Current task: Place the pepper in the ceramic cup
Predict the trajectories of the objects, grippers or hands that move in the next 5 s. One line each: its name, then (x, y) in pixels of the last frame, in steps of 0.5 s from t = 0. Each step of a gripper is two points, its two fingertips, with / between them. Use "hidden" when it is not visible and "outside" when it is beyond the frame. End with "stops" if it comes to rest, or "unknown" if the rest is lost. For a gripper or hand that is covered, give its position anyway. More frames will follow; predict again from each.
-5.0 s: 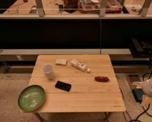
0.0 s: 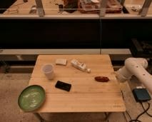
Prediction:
dark red pepper: (102, 79) (100, 78) (97, 76) (95, 74) (93, 72) (90, 71) (88, 69) (86, 67) (83, 65) (81, 64) (79, 62)
robot's right gripper: (116, 88)/(110, 74) (113, 85)/(107, 72) (111, 84)/(105, 71) (110, 83)/(104, 71) (109, 84)/(102, 71) (107, 83)/(101, 72) (103, 80)/(100, 75) (100, 79)/(98, 75) (97, 76)/(94, 72) (93, 66)/(90, 62) (81, 62)/(80, 61)

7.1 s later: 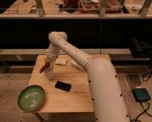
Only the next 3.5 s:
dark red pepper: (45, 67) (45, 66) (44, 66) (45, 65) (46, 62) (47, 62) (45, 63) (43, 65)
robot's right gripper: (48, 68)/(44, 64) (48, 65)/(47, 64) (48, 64)/(47, 64) (49, 63)/(49, 62) (50, 61)/(50, 61) (51, 60)/(50, 59) (50, 65)/(43, 59) (51, 66)/(43, 60)

